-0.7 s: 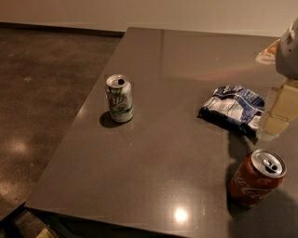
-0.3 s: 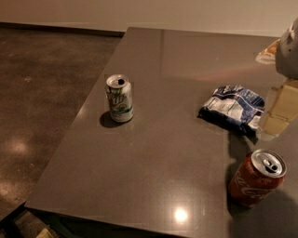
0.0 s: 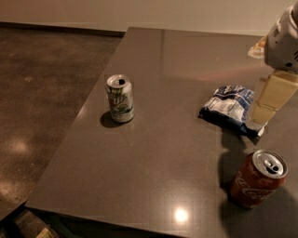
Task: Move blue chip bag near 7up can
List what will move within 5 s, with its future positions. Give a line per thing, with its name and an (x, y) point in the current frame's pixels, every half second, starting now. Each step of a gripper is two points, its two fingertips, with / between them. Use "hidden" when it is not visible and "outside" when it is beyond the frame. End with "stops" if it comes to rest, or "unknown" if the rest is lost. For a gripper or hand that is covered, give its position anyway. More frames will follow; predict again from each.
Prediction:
blue chip bag: (235, 110) (235, 110) (235, 110) (235, 110) (235, 110) (236, 109) (230, 104) (217, 101) (197, 103) (179, 106) (169, 110)
robot gripper: (252, 127)/(250, 54) (232, 112)/(239, 50) (223, 109)/(236, 56) (221, 112)/(235, 66) (222, 115)/(235, 76) (224, 114)/(233, 90) (219, 109)/(224, 98) (207, 105)/(210, 99) (188, 106)/(191, 100) (171, 110)/(174, 104) (162, 114)/(165, 108)

